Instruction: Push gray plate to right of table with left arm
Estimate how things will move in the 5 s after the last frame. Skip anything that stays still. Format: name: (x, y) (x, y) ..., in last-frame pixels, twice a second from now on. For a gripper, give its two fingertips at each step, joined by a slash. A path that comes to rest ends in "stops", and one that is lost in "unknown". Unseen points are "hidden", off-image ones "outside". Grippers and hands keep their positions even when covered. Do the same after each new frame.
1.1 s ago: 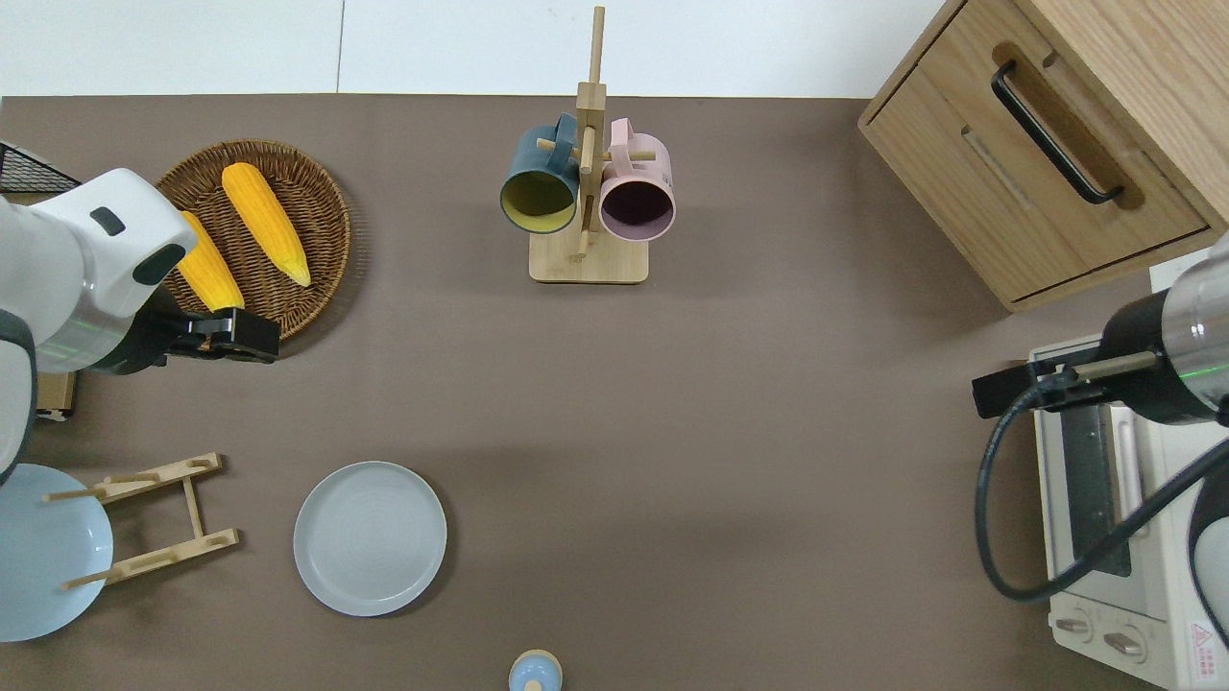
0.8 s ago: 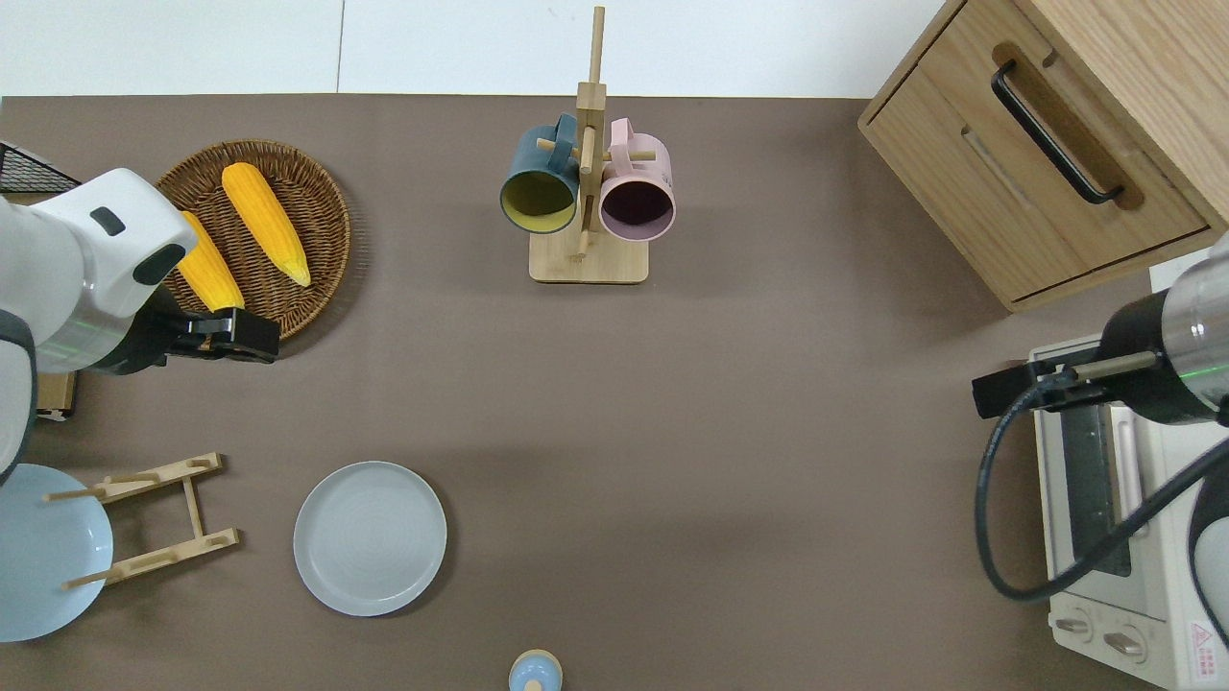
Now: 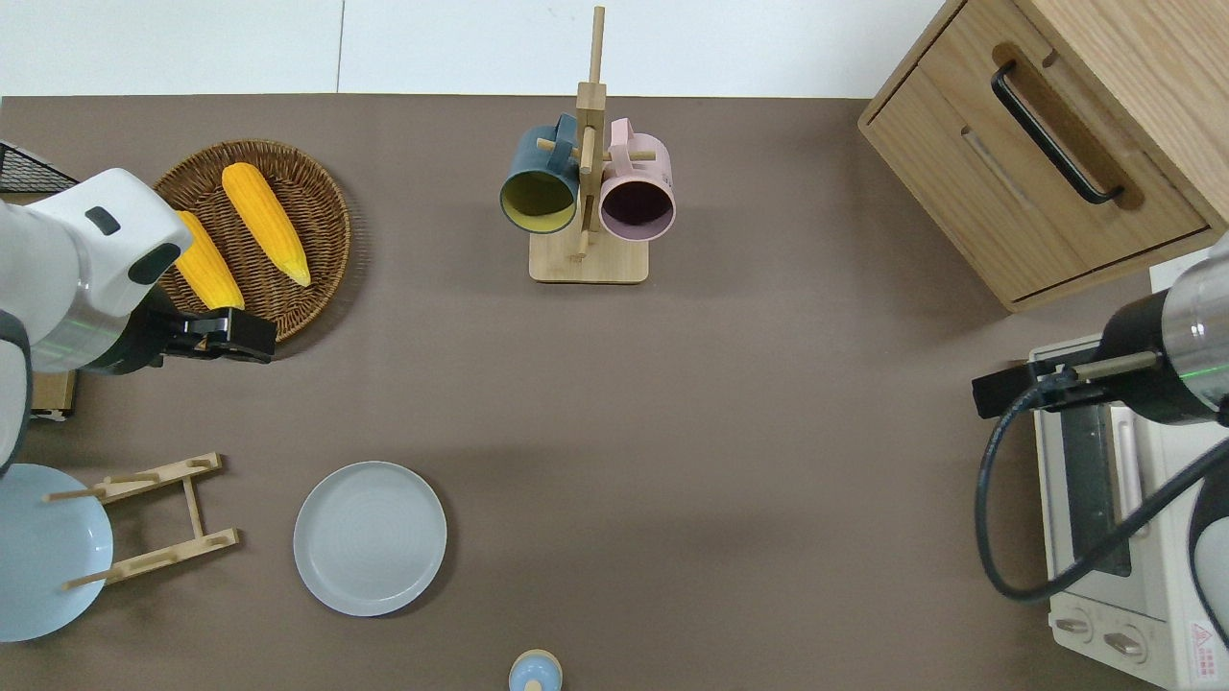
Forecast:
gray plate: (371, 537) (371, 537) (371, 537) (371, 537) (371, 537) (371, 537) (371, 534) (371, 524) (369, 521) (369, 520) (385, 514)
robot's left gripper: (263, 354)/(164, 359) (257, 390)/(159, 395) (246, 487)/(152, 494) (267, 518)/(181, 526) (293, 530)/(215, 538) (316, 528)/(243, 535) (326, 523)/(259, 530) (311, 521)/(286, 523) (306, 520)/(301, 521) stops

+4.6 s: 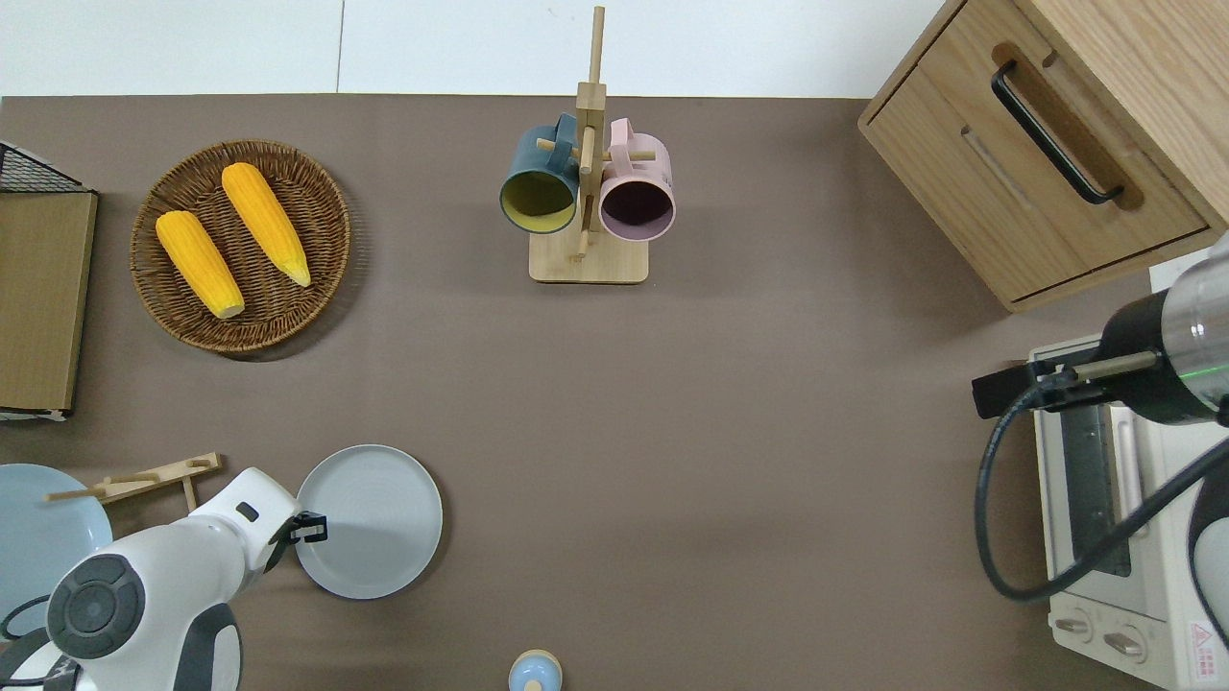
gray plate: (369, 520) (389, 512) (410, 509) (581, 509) (652, 505) (691, 499) stops
robot's left gripper: (305, 520)/(300, 521) (314, 520)/(309, 521) (403, 520)/(398, 522) (532, 531)/(527, 533) (622, 534)/(618, 537) (633, 530)/(630, 532) (637, 512)/(602, 530) (645, 496)/(582, 526) (557, 479)/(480, 503) (385, 455)/(293, 470) (281, 422)/(180, 438)

